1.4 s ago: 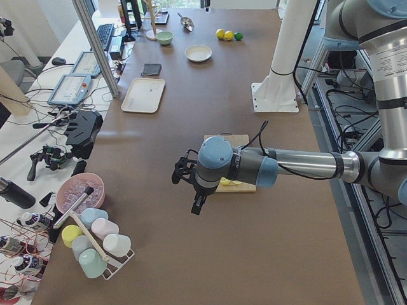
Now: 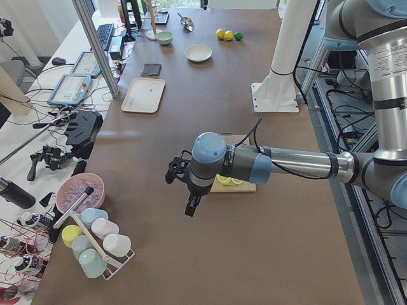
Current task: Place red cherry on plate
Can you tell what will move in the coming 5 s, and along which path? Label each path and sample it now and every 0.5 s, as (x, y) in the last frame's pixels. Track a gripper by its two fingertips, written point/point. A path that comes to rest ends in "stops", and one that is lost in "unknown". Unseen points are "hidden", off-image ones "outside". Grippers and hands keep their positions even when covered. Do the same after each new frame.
cream round plate: (198, 53) (198, 53) (198, 53) (198, 53) (198, 53) (198, 53) (198, 53) (198, 53) (198, 53) (201, 59) (205, 70)
left gripper: (188, 216)/(189, 213) (189, 218)/(190, 215) (190, 219)/(191, 217) (190, 221)/(192, 218) (192, 222)/(193, 219) (192, 223)/(194, 220) (193, 224)/(194, 221) (194, 224)/(195, 222) (194, 224)/(196, 221) (198, 214)/(199, 212) (203, 197)/(204, 194)
right gripper: (204, 10)/(206, 10) (205, 11)/(206, 11) (205, 12)/(206, 12) (205, 13)/(207, 12) (205, 15)/(206, 14) (203, 23)/(204, 22) (200, 36)/(200, 34) (198, 44)/(198, 42) (199, 47)/(199, 45) (202, 54)/(202, 52) (206, 64)/(206, 62)

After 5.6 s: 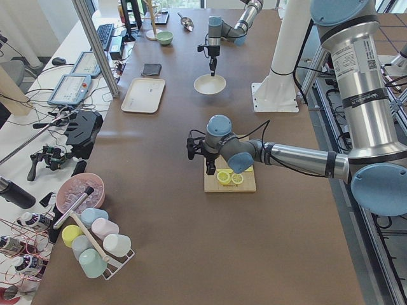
cream round plate: (210, 84) (213, 88) (216, 93) (219, 97) hidden hidden (219, 97) stops
dark red cherry pair: hidden hidden hidden (223, 149) (219, 134) (216, 118) (216, 96) stops
left gripper: (210, 175)/(211, 173) (214, 167)/(215, 165) (218, 159)/(219, 156) (223, 151)/(223, 148) (220, 135)/(220, 133) (217, 119)/(218, 116) (217, 95)/(218, 94) (211, 100)/(212, 99) (204, 106)/(205, 104) (194, 122)/(194, 120) (170, 170)/(166, 167)
right gripper: (212, 77)/(212, 75) (215, 80)/(215, 78) (217, 83)/(217, 81) (219, 86)/(219, 84) (214, 76)/(214, 74) (209, 65)/(209, 63) (205, 53)/(205, 51) (203, 47)/(204, 45) (202, 41)/(202, 39) (201, 33)/(202, 31) (202, 19)/(204, 18)

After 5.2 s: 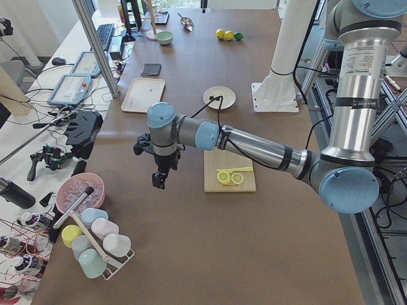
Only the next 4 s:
left gripper: (160, 189)/(156, 186) (170, 210)/(167, 207) (174, 220)/(172, 217) (174, 223)/(172, 220) (174, 223)/(172, 220) (174, 223)/(172, 220) (174, 223)/(172, 220) (174, 227)/(173, 224) (174, 231)/(173, 227)

